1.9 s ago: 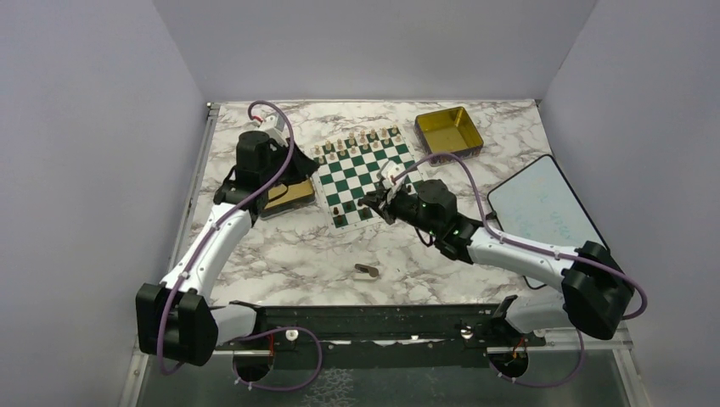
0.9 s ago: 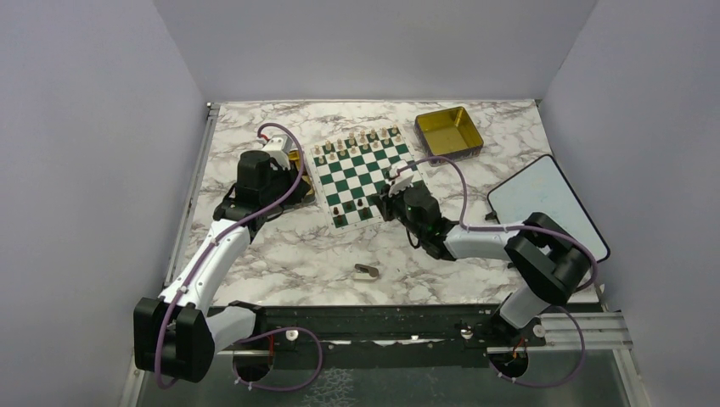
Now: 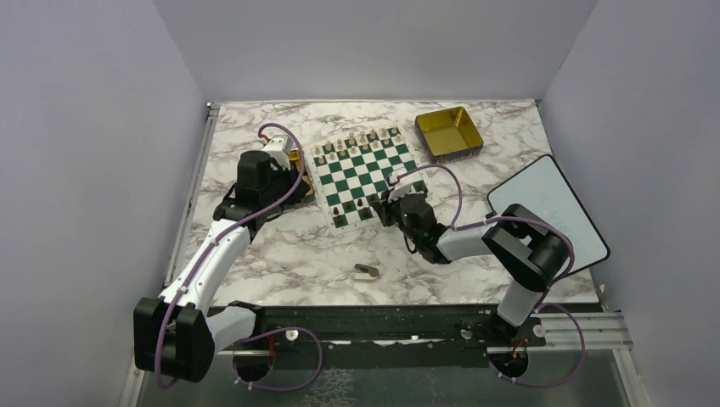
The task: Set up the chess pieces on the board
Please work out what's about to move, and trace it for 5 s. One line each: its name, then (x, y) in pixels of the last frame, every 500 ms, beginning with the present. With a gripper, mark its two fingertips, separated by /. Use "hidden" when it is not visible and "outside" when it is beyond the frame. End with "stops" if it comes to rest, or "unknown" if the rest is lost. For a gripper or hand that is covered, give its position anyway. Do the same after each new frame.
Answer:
robot's left gripper: (307, 186)/(309, 186) (306, 186)/(309, 186) (308, 187)/(311, 187) (309, 187)/(311, 187) (308, 187)/(311, 187) (328, 187)/(331, 188) (353, 214)/(354, 217) (355, 214)/(355, 217) (356, 215)/(357, 218) (356, 213)/(358, 220) (350, 199)/(359, 232)
robot's right gripper: (374, 201)/(376, 201) (375, 203)/(377, 202) (375, 204)/(377, 203) (372, 204)/(379, 201) (370, 196)/(382, 191) (370, 175)/(386, 170) (361, 195)/(369, 191) (354, 211)/(360, 209) (352, 215)/(357, 213) (354, 214)/(355, 213) (376, 200)/(378, 200)

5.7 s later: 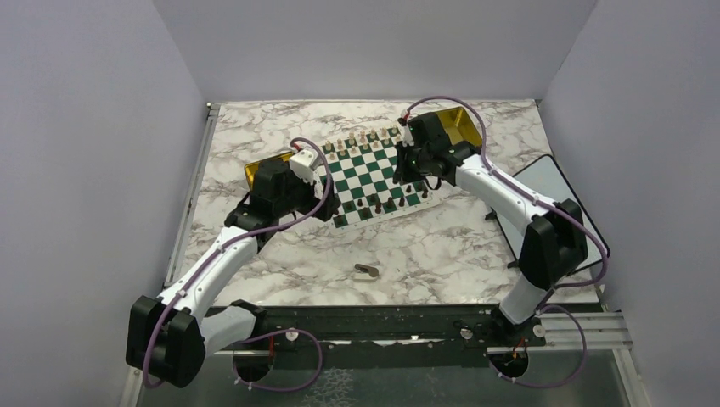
robot's left gripper: (314, 189)/(341, 202) (301, 201)/(329, 209) (301, 200)/(329, 208) (301, 200)/(329, 208) (301, 200)/(329, 208) (298, 198)/(327, 207) (273, 187)/(304, 187) (270, 174)/(288, 164) (287, 174)/(289, 167) (292, 170)/(293, 163) (296, 175)/(297, 167)
robot's right gripper: (395, 178)/(397, 178) (393, 184)/(394, 184) (395, 188)/(397, 188) (396, 190)/(398, 190) (395, 190)/(400, 189) (390, 183)/(402, 181) (386, 165)/(415, 161) (395, 176)/(423, 169) stops

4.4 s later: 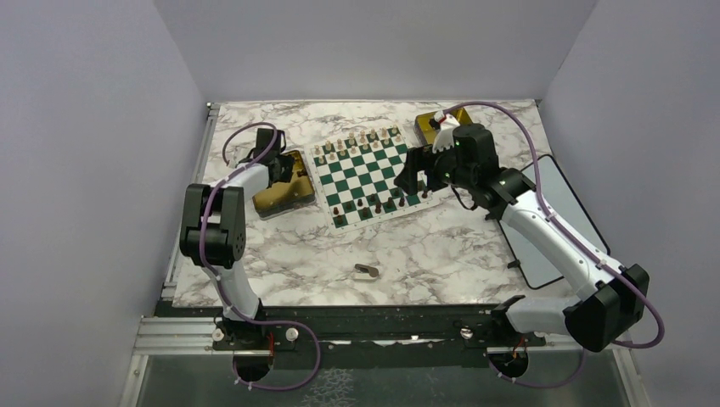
dark chess pawn: (302, 173) (302, 173) (302, 173) (302, 173) hidden hidden hidden (364, 166) (380, 172) hidden hidden
robot's left gripper: (291, 171)/(292, 164) (295, 175)/(297, 167) (297, 174)/(298, 168) (297, 173)/(298, 169) (292, 170)/(292, 169) (278, 156)/(278, 155) (313, 151)/(313, 150) (371, 167)/(372, 166) (377, 168)/(377, 168) (376, 180)/(383, 180) (379, 185)/(387, 187)
robot's right gripper: (396, 180)/(424, 171) (397, 180)/(425, 171) (397, 180)/(425, 171) (397, 180)/(425, 171) (400, 177)/(428, 168) (399, 189)/(424, 179) (389, 182)/(403, 170) (378, 176)/(388, 165) (375, 178)/(382, 170) (379, 185)/(380, 181) (381, 196)/(382, 191)

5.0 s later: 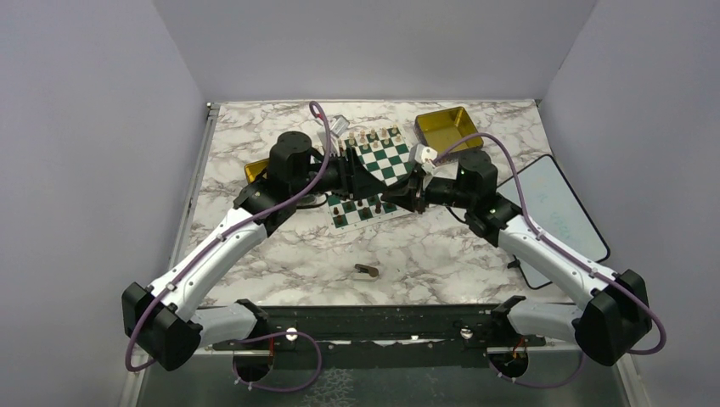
robot's left gripper: (379, 185)/(387, 187) (379, 189)/(387, 190) (383, 191)/(385, 191) (384, 185)/(384, 185) (365, 172)/(366, 172) (379, 176)/(380, 176) (386, 187)/(387, 187) (385, 189)/(386, 189) stops
robot's right gripper: (381, 196)/(382, 191) (383, 198)/(384, 193) (382, 198)/(383, 193) (386, 221)/(392, 196) (403, 221)/(422, 196) (414, 219)/(438, 201) (418, 218)/(443, 202) stops

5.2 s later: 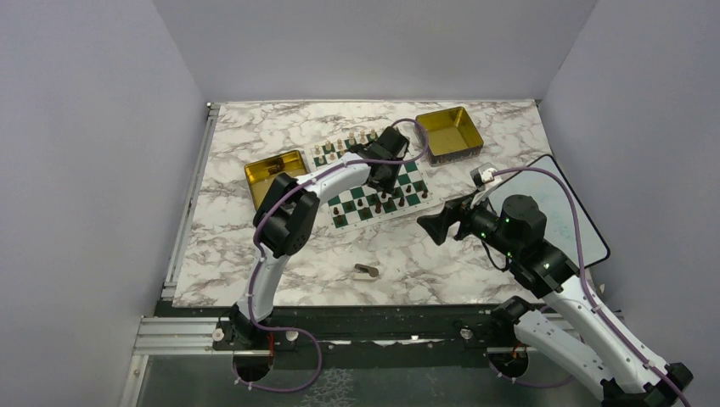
robot's left gripper: (383, 189)/(388, 191) (378, 176)/(387, 179) (309, 146)/(317, 144) (270, 168)/(277, 164) (268, 168)/(278, 165) (274, 163)/(284, 161) (275, 159)/(282, 158) (278, 161)/(284, 160) (282, 160)/(285, 160) (280, 160)/(283, 160) (280, 167)/(284, 167)

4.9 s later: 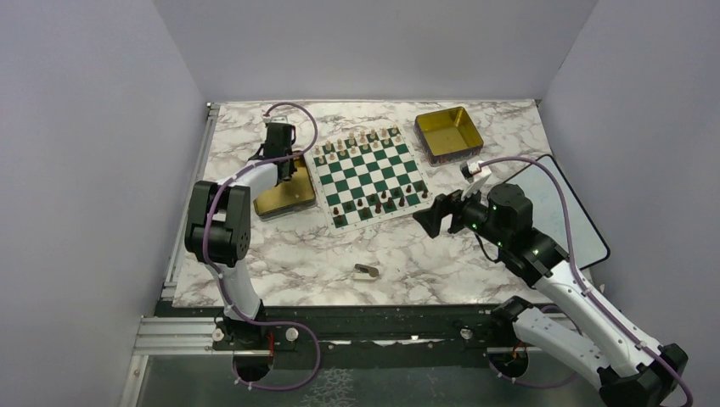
robot's left gripper: (280, 167)/(284, 166) (283, 171)/(286, 171) (283, 174)/(287, 173) (283, 170)/(287, 169) (285, 161)/(289, 161) (302, 153)/(306, 153) (339, 182)/(343, 183) (347, 200)/(350, 200) (353, 203)/(356, 204) (351, 208)/(355, 209) (352, 213)/(355, 213)

